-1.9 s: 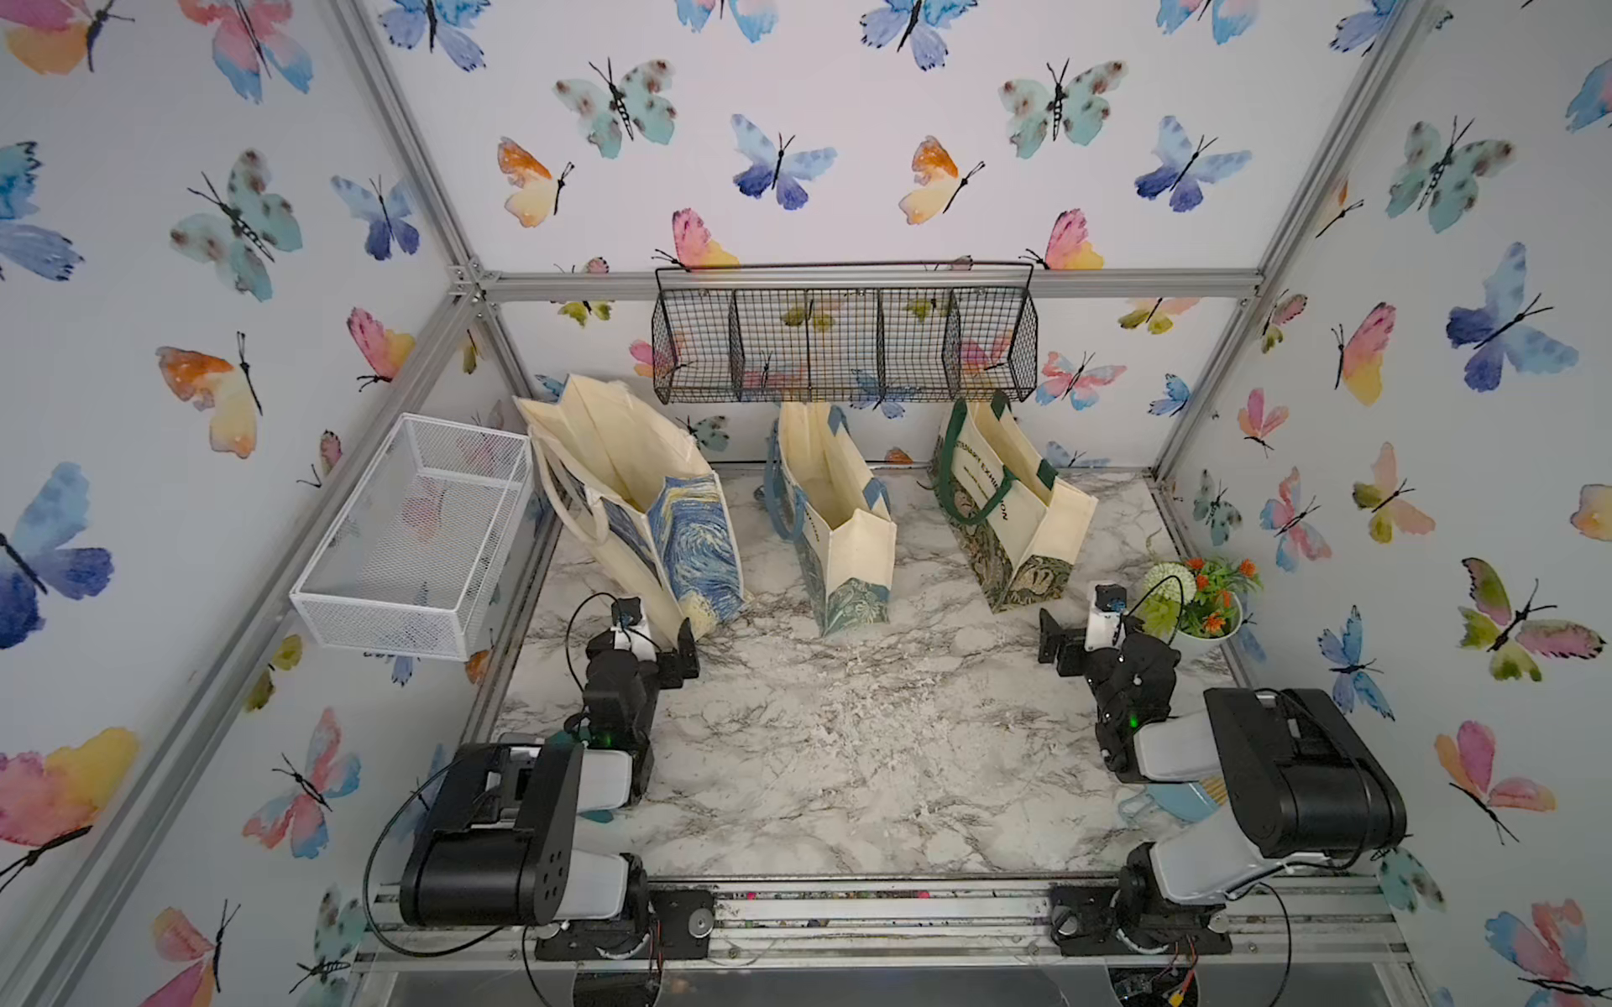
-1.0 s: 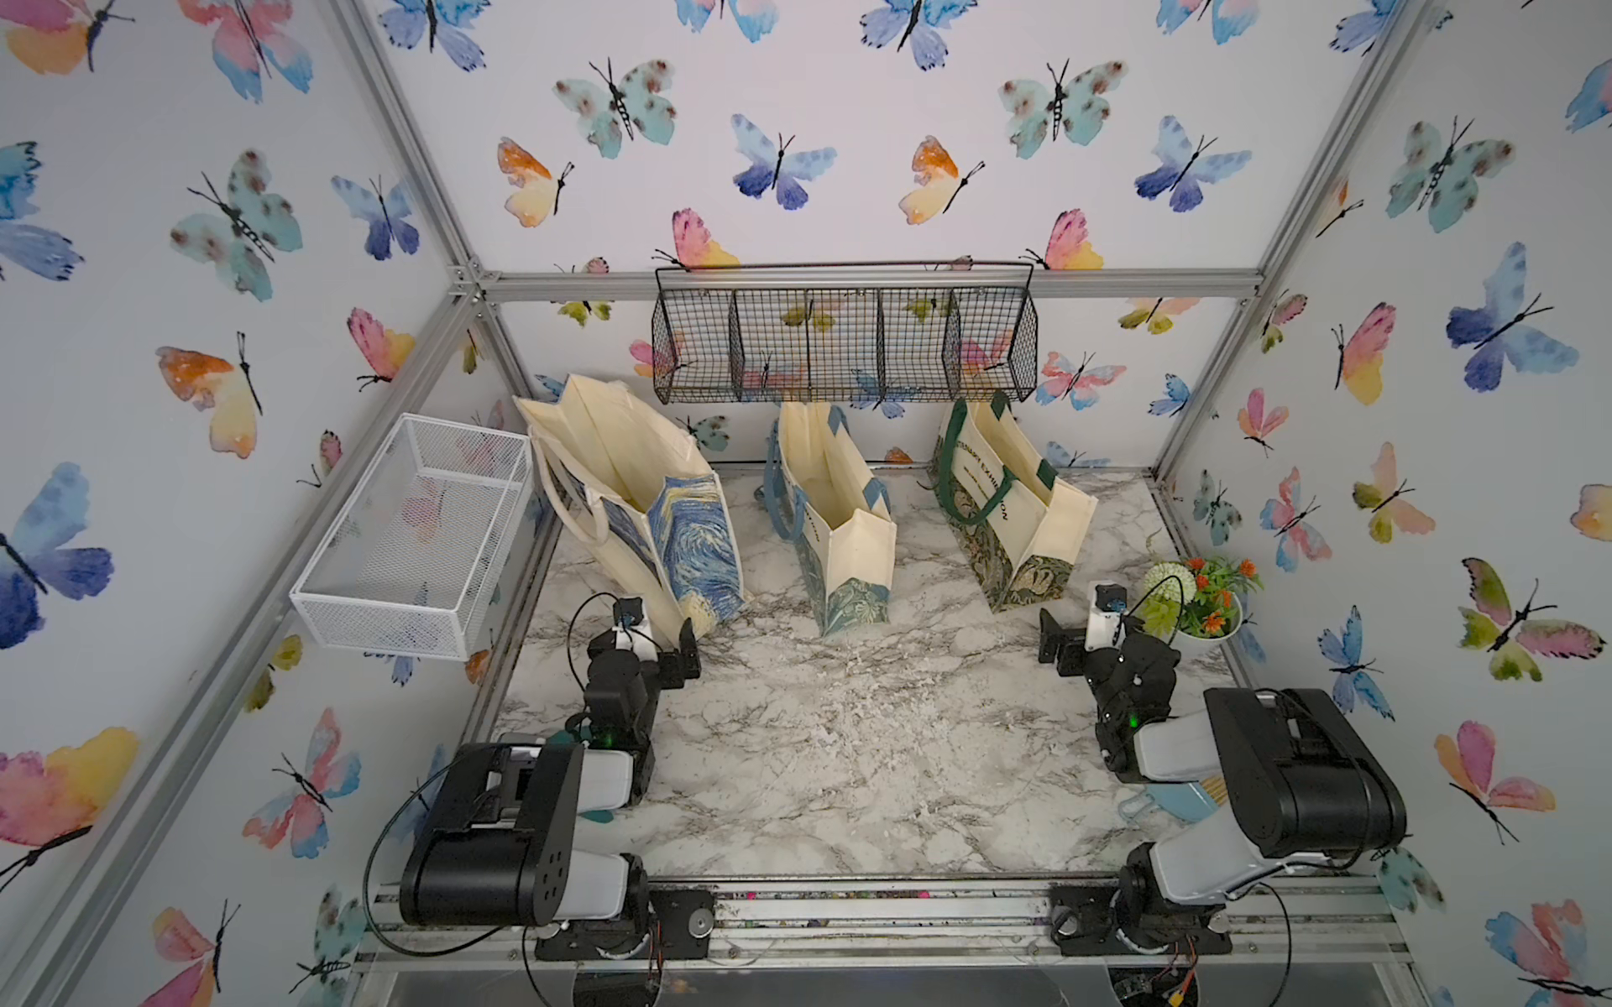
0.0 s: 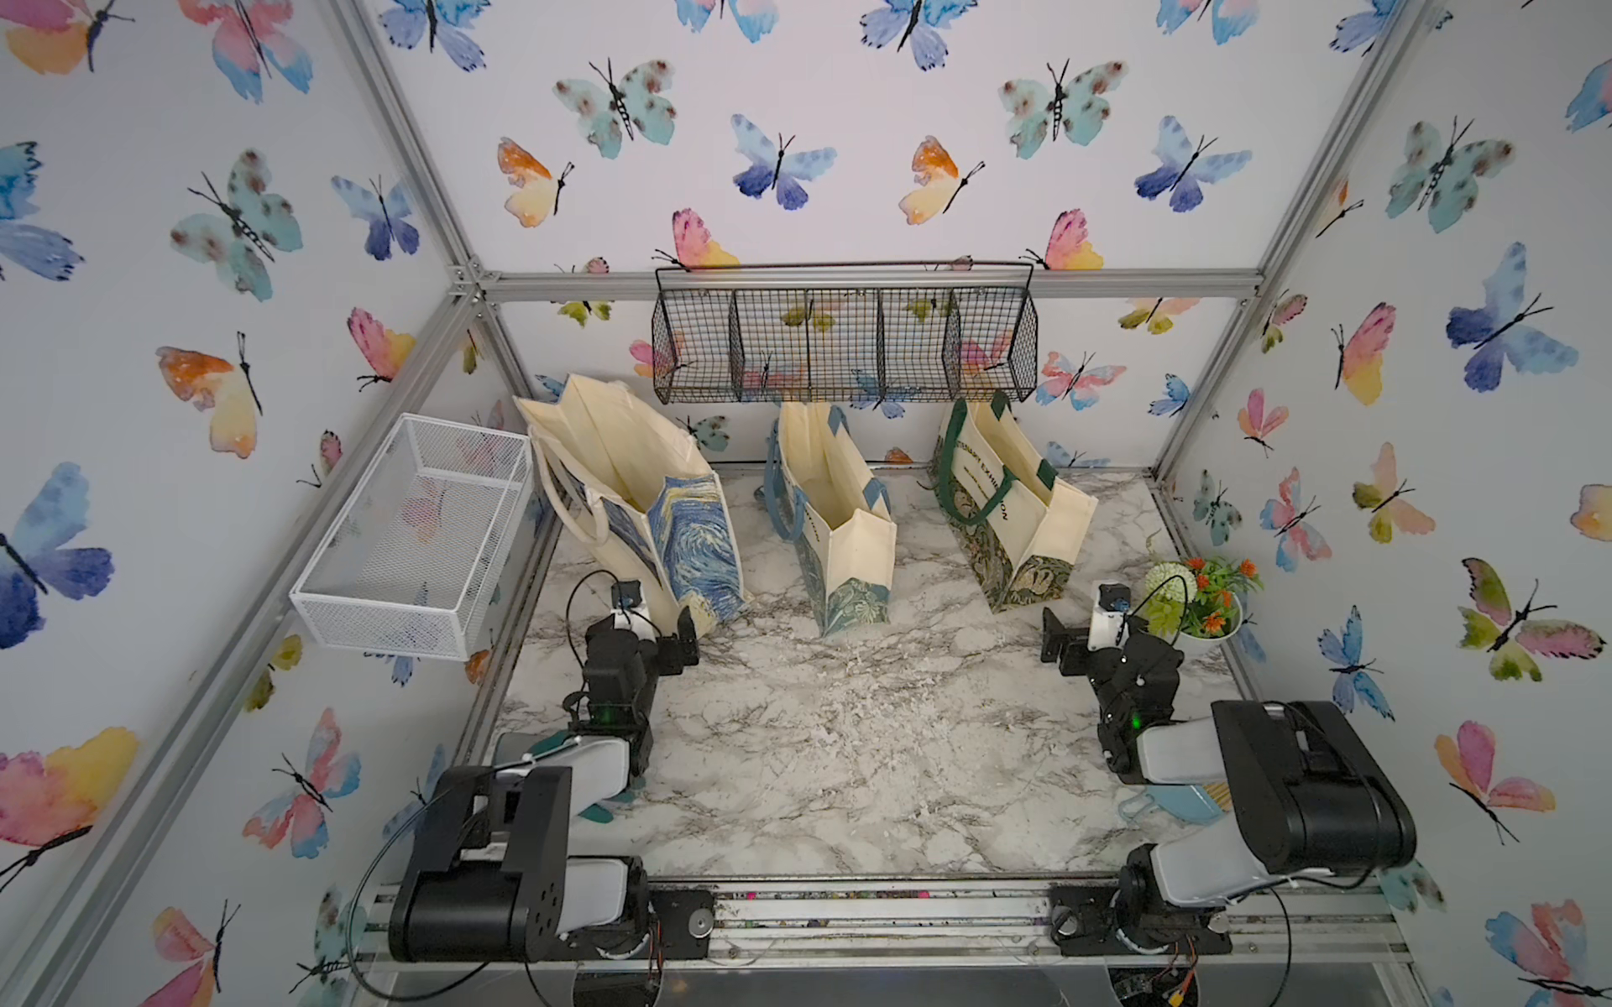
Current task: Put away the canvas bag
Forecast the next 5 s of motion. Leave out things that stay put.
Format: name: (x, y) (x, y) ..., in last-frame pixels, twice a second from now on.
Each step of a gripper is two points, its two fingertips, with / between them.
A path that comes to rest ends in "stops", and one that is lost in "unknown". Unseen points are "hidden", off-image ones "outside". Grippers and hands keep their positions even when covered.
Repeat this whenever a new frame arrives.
Starry Night canvas bag: (640, 511) (640, 511) (640, 511) (640, 511) (641, 520) (660, 544) (718, 587) (751, 627) (783, 660) stops
robot's left gripper: (622, 612)/(685, 608) (612, 601)/(676, 580) (643, 593)/(705, 575) (626, 561)/(685, 541) (649, 538)/(653, 537) (672, 575)/(676, 574) (722, 623)/(725, 623) (756, 673)/(759, 673) (790, 707)/(793, 707) (793, 713)/(798, 714) (757, 687)/(799, 695)
robot's right gripper: (1050, 606)/(1112, 605) (1073, 583)/(1134, 597) (1043, 599)/(1093, 620) (1025, 601)/(1068, 623) (1024, 602)/(1064, 624) (1024, 605)/(1064, 623) (1030, 576)/(1074, 589) (1024, 563)/(1069, 572) (985, 558)/(1028, 559) (963, 564)/(1006, 564) (961, 568)/(1003, 568)

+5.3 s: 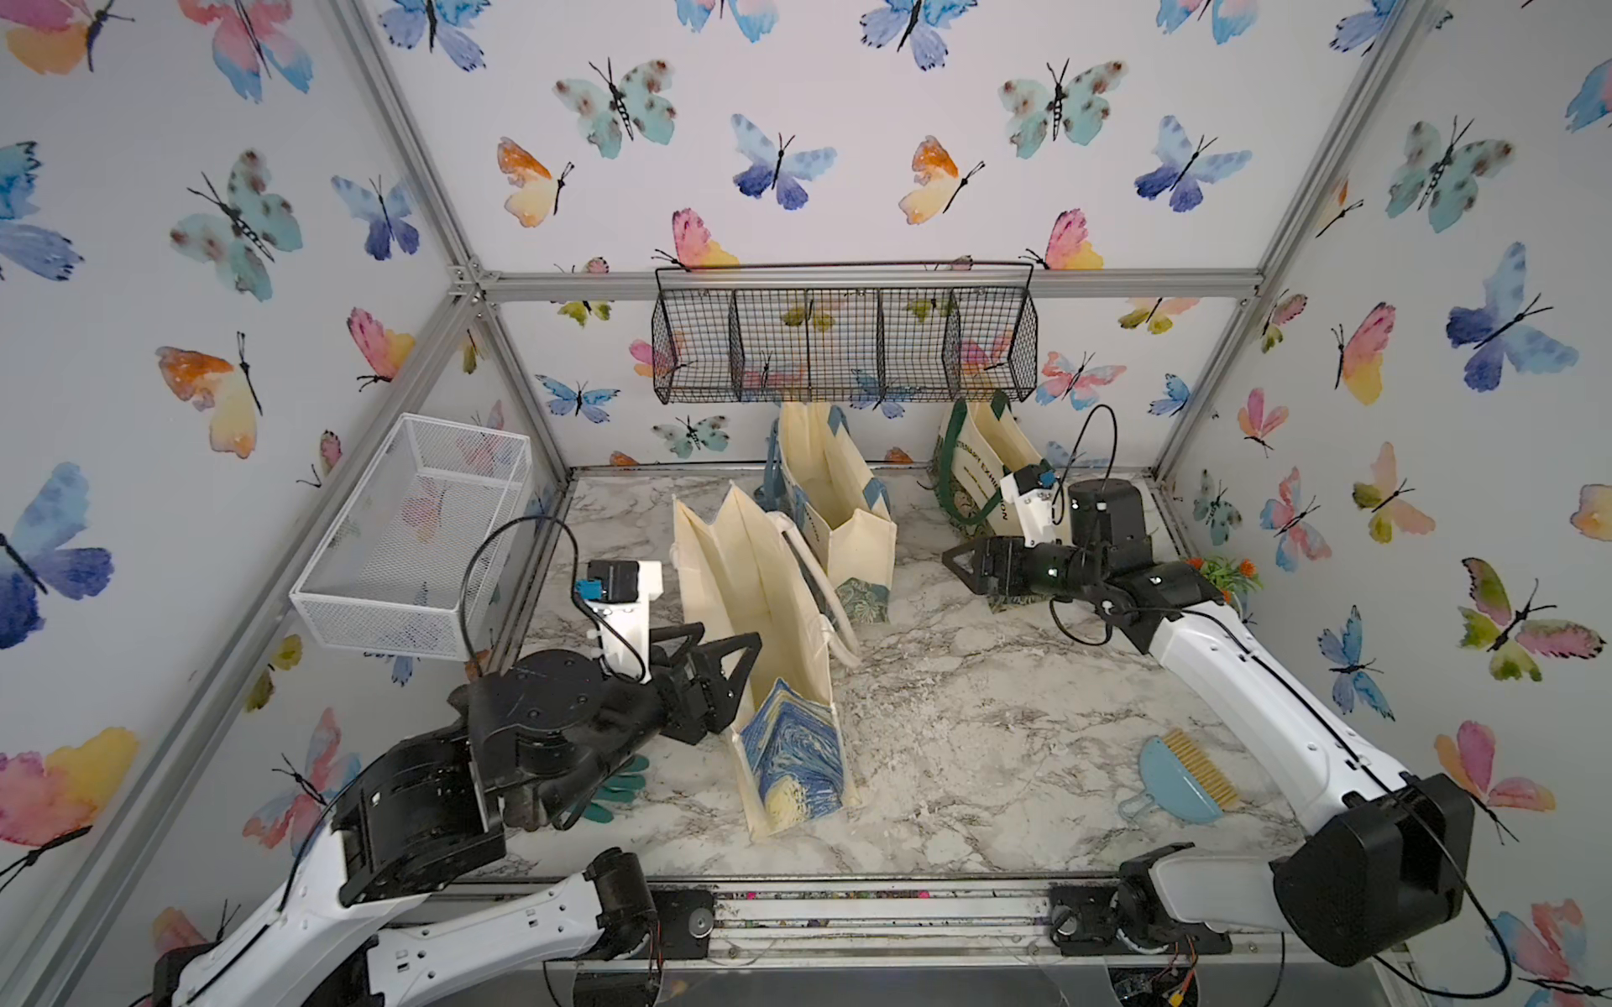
Starry Night canvas bag: (768, 665) (768, 665) (768, 665) (770, 665) (774, 665) (776, 667) (776, 667) (782, 667) (785, 667) (784, 669) (824, 705)
robot's left gripper: (706, 629)/(760, 639) (627, 610)/(684, 599) (620, 595)/(658, 573) (652, 570)/(684, 551) (675, 566)/(706, 548) (700, 570)/(731, 552) (710, 578)/(740, 560) (727, 584)/(758, 567) (735, 587)/(766, 570) (736, 586)/(770, 569) (676, 519)/(729, 506)
robot's right gripper: (945, 554)/(986, 551) (863, 532)/(905, 520) (799, 503)/(843, 488) (758, 522)/(803, 506) (716, 537)/(761, 517) (702, 542)/(746, 523) (716, 540)/(758, 526) (720, 536)/(765, 521) (731, 533)/(773, 520) (742, 534)/(753, 530) (752, 565)/(759, 560)

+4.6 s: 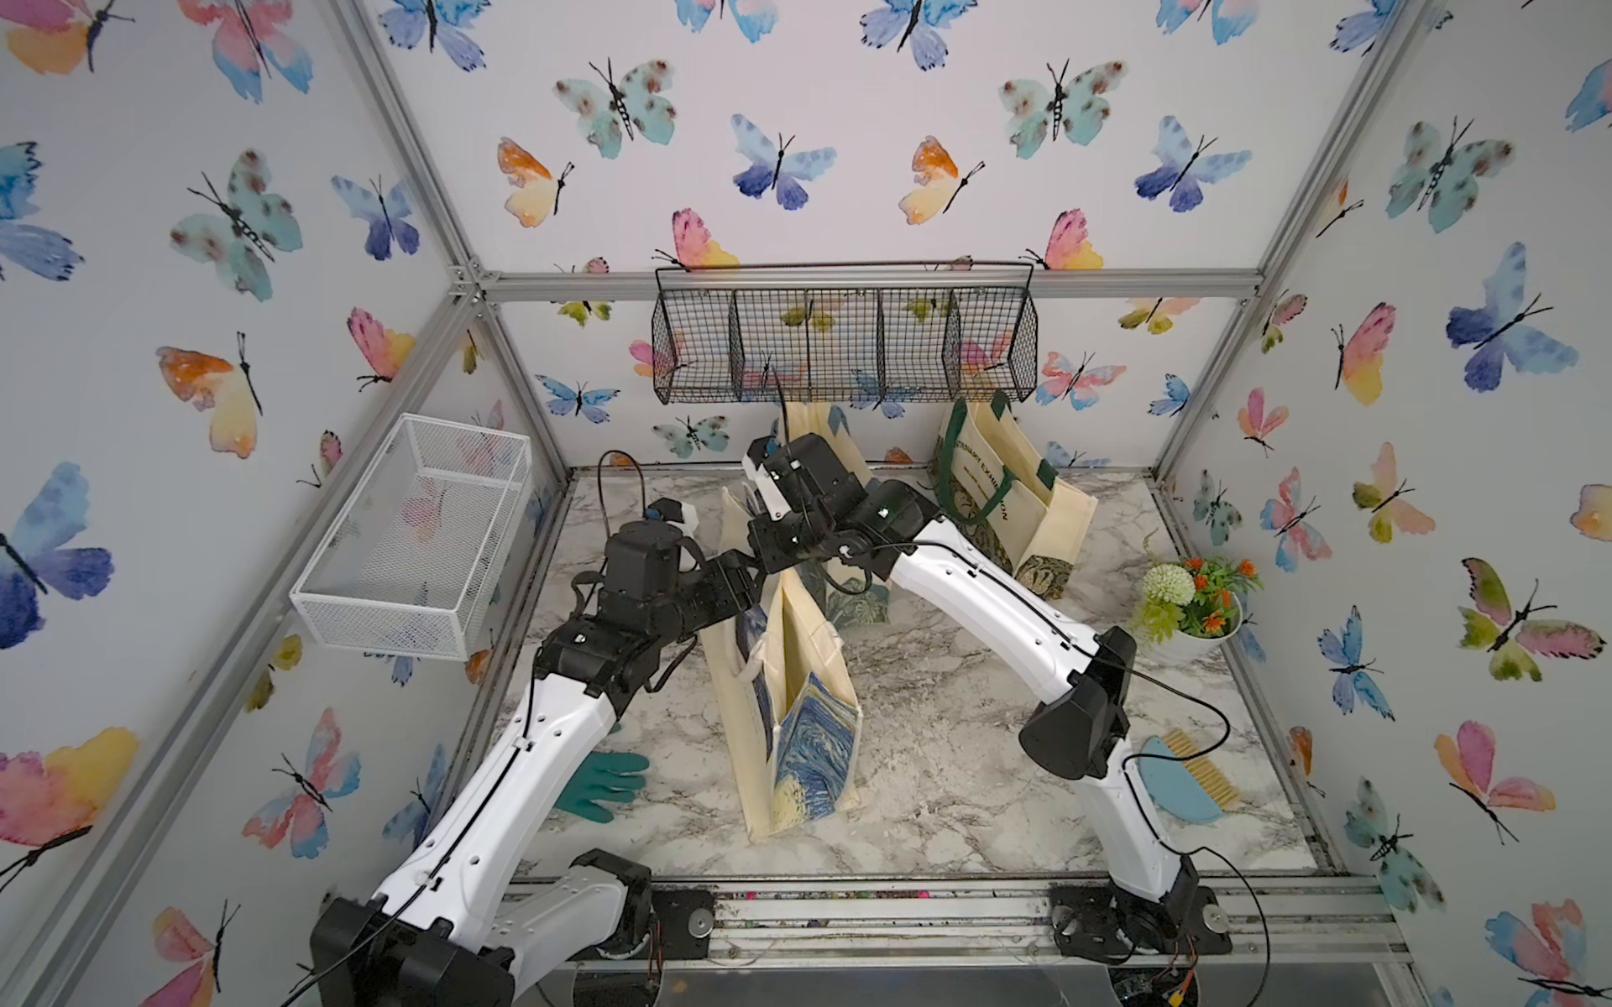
Starry Night canvas bag: (783, 670) (834, 714) (883, 752) (917, 766) (928, 760) (922, 749) (917, 737) (923, 737) (932, 742) stops
robot's left gripper: (731, 581)/(766, 565) (664, 515)/(717, 502) (732, 540)/(770, 557) (775, 565)/(791, 607) (790, 584)/(798, 640) (815, 602)/(825, 658) (833, 648)/(833, 651) (851, 661)/(851, 664) (860, 656)/(862, 663) (862, 662)/(865, 686) (864, 687)/(864, 690)
robot's right gripper: (744, 534)/(750, 532) (757, 581)/(764, 576) (810, 646)/(813, 638) (829, 693)/(829, 684) (858, 666)/(858, 658) (857, 661)/(857, 653) (851, 639)/(853, 631) (848, 645)/(852, 629) (841, 645)/(842, 641) (845, 632)/(846, 627) (830, 639)/(833, 625)

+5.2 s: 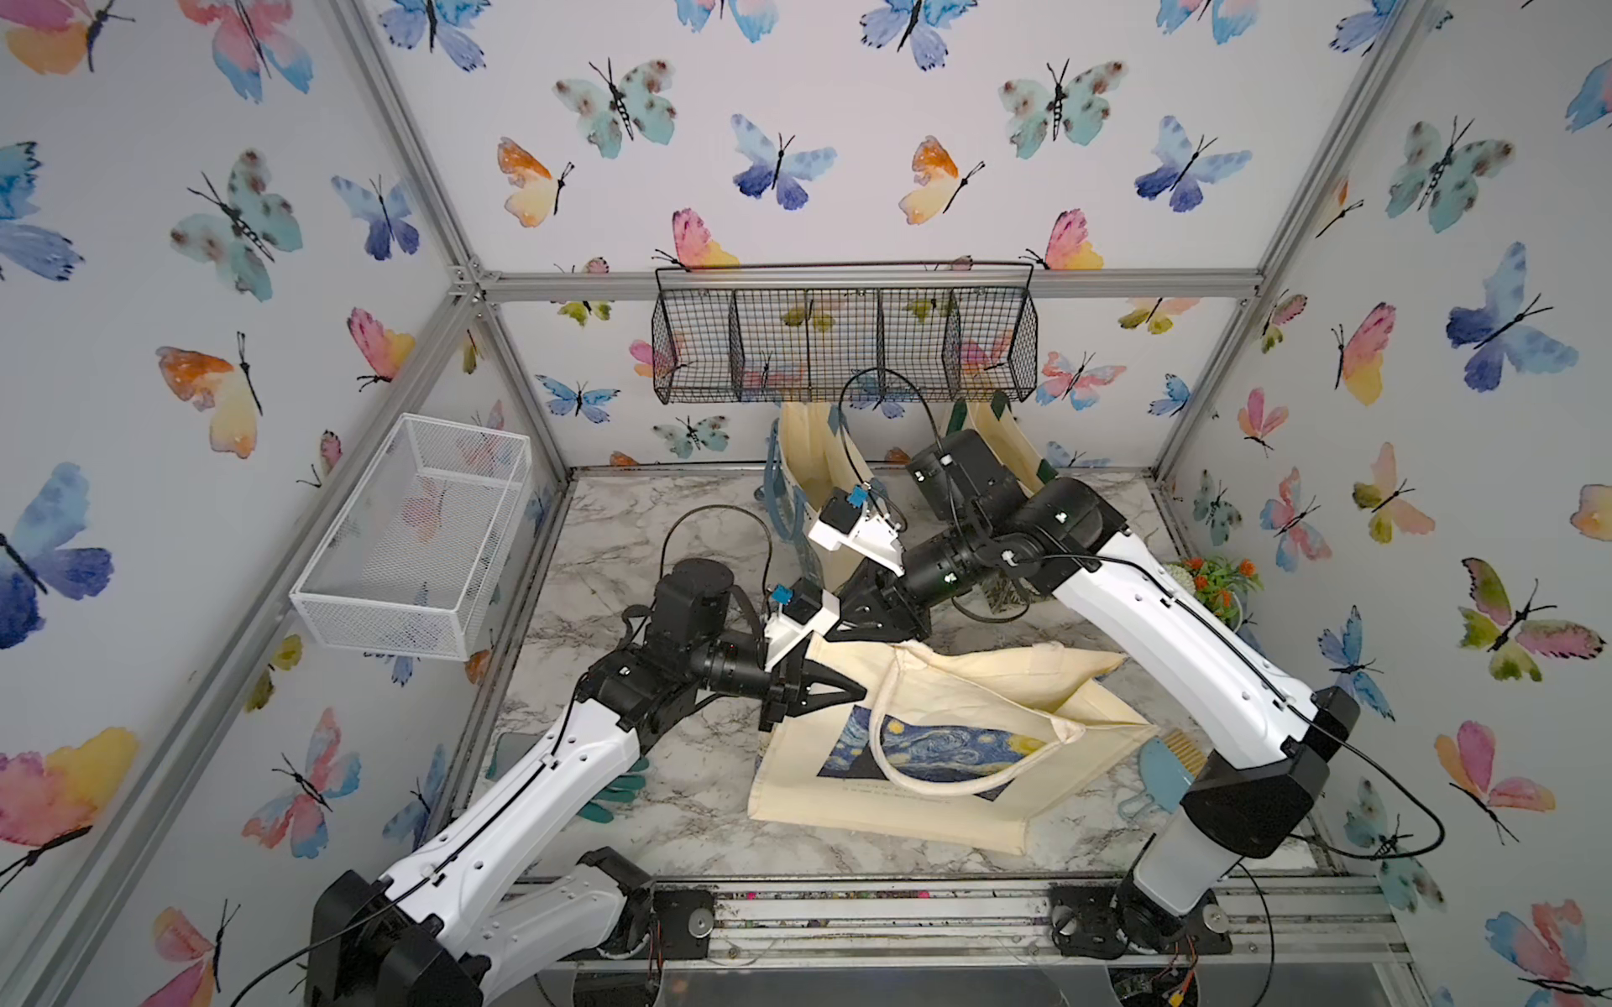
Starry Night canvas bag: (939, 738) (939, 740) (939, 743) (951, 725) (963, 707) (973, 699) (990, 680) (1002, 659) (1011, 643) stops
robot's left gripper: (865, 688)/(865, 691) (866, 686)/(866, 690) (866, 688)/(867, 691) (876, 651)/(878, 672) (880, 654)/(881, 657) (868, 667)/(871, 681) (866, 665)/(871, 686) stops
robot's right gripper: (820, 638)/(822, 625) (824, 660)/(826, 646) (830, 659)/(830, 657) (843, 618)/(844, 614) (857, 598)/(859, 595) (876, 573)/(878, 570) (900, 539)/(903, 536) (923, 515)/(926, 512) (934, 501)/(937, 498) (942, 491)/(945, 488) (947, 487)/(951, 484)

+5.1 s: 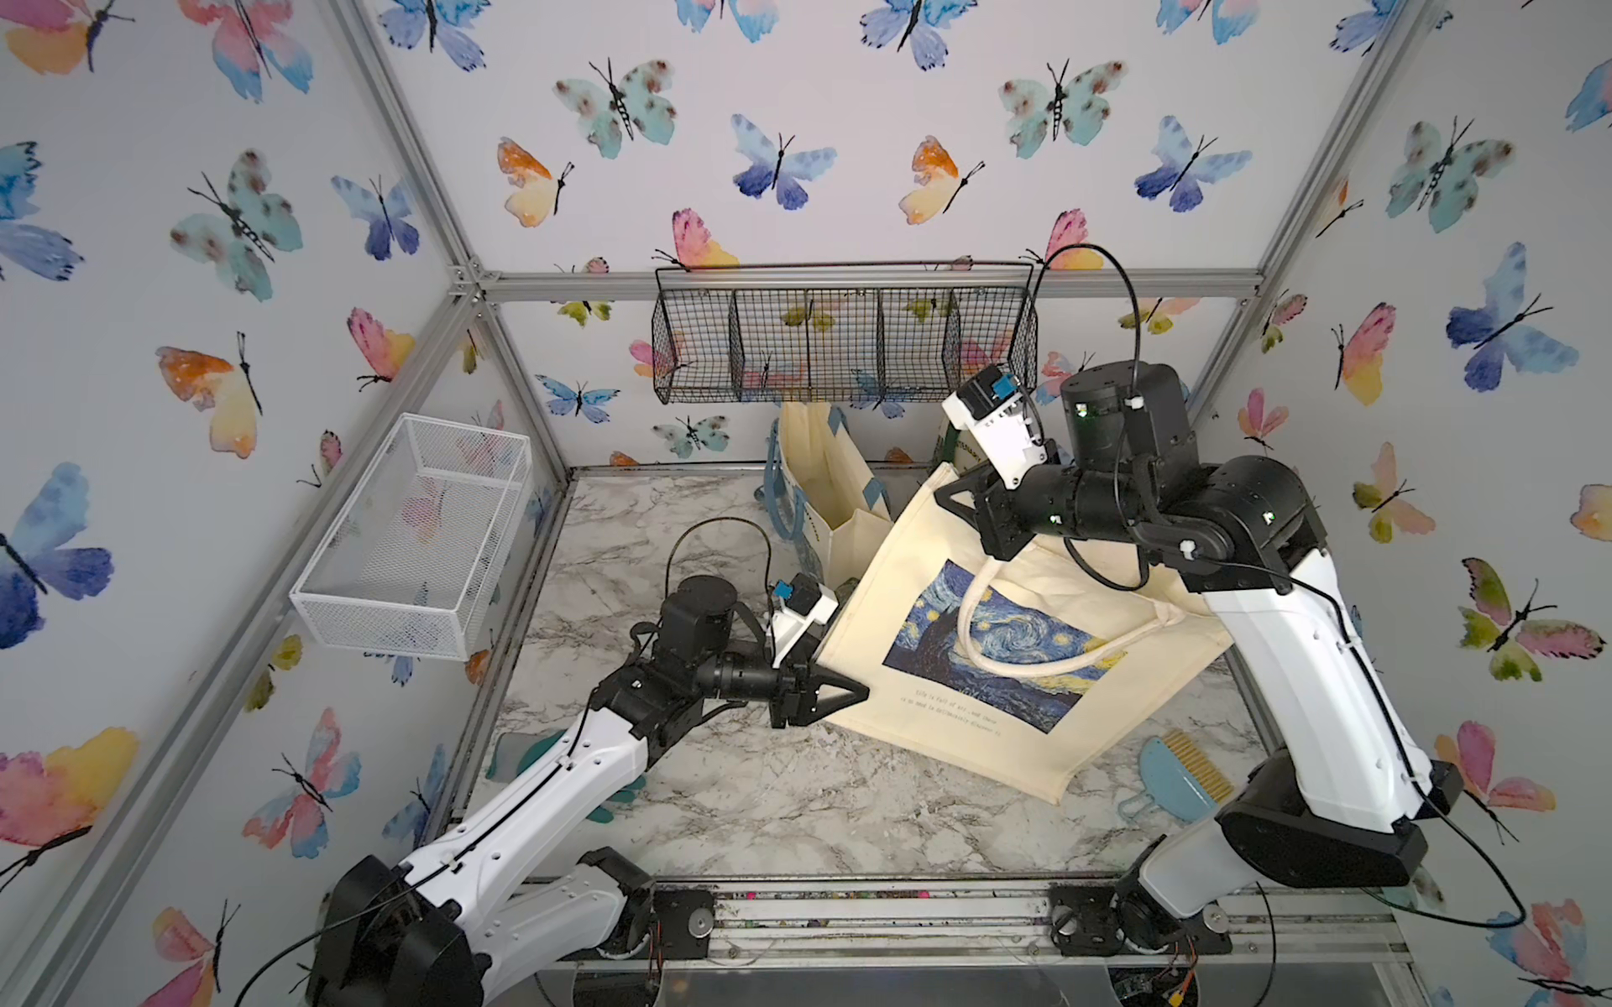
Starry Night canvas bag: (1017, 639) (1043, 618) (1058, 622) (1058, 655) (1007, 695) (965, 723) (927, 720) (914, 728) (892, 738) (870, 749) (851, 748)
robot's left gripper: (860, 672)/(868, 693) (858, 676)/(867, 697) (850, 687)/(861, 704) (851, 595)/(868, 621) (854, 581)/(870, 628) (844, 580)/(864, 654) (864, 606)/(872, 661) (870, 627)/(874, 656) (869, 647)/(869, 651) (833, 657)/(834, 662) (812, 630)/(813, 634)
robot's right gripper: (949, 486)/(953, 483) (989, 469)/(994, 466) (1027, 434)/(1033, 431) (1017, 481)/(1021, 477) (926, 556)/(928, 552) (894, 611)/(894, 607) (870, 605)/(870, 602) (846, 612)/(846, 609) (848, 632)/(849, 611) (892, 710)/(894, 680) (918, 746)/(921, 719)

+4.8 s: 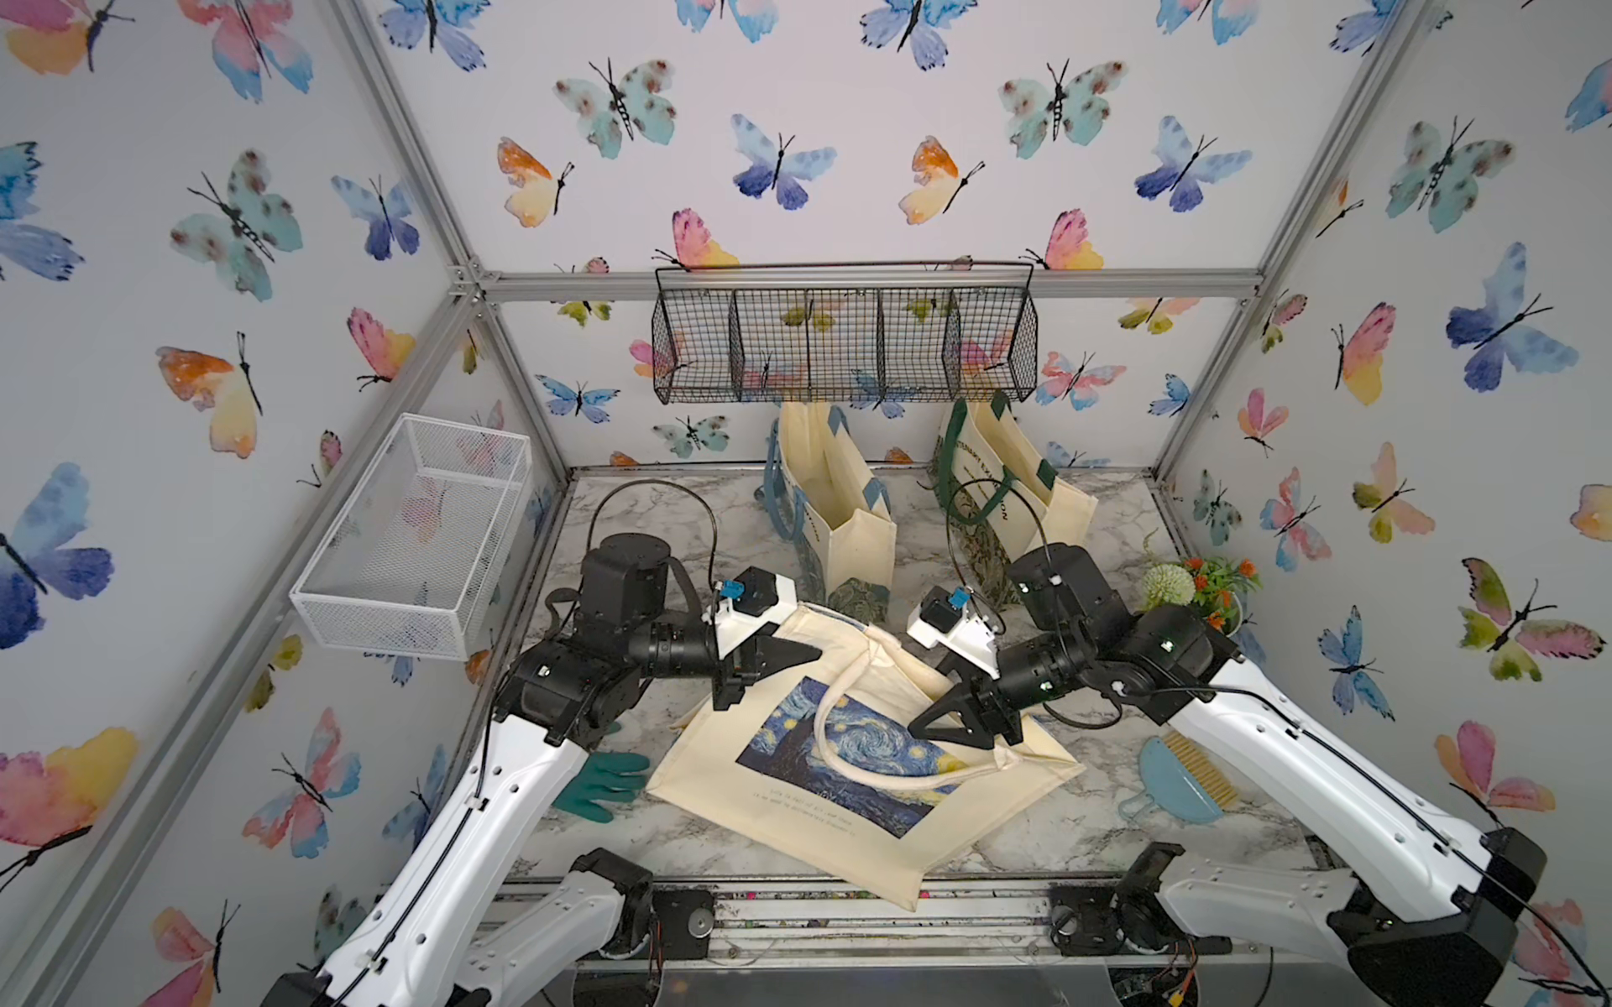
Starry Night canvas bag: (856, 755) (844, 738) (831, 723) (824, 707) (828, 696) (832, 684) (885, 731) (936, 754) (932, 675) (924, 650) (914, 644)
robot's left gripper: (817, 643)/(818, 647) (808, 613)/(809, 617) (803, 596)/(804, 599) (794, 579)/(796, 582) (795, 569)/(797, 572) (795, 570)/(797, 573) (771, 528)/(786, 541) (735, 521)/(773, 539) (768, 523)/(800, 549) (865, 615)/(888, 674) (856, 622)/(889, 670)
robot's right gripper: (909, 735)/(911, 706) (939, 759)/(942, 730) (947, 769)/(953, 742) (962, 798)/(970, 775) (948, 778)/(958, 759) (939, 747)/(941, 744) (941, 747)/(941, 744) (996, 782)/(993, 778) (950, 682)/(953, 682) (932, 641)/(936, 642) (913, 627)/(916, 629)

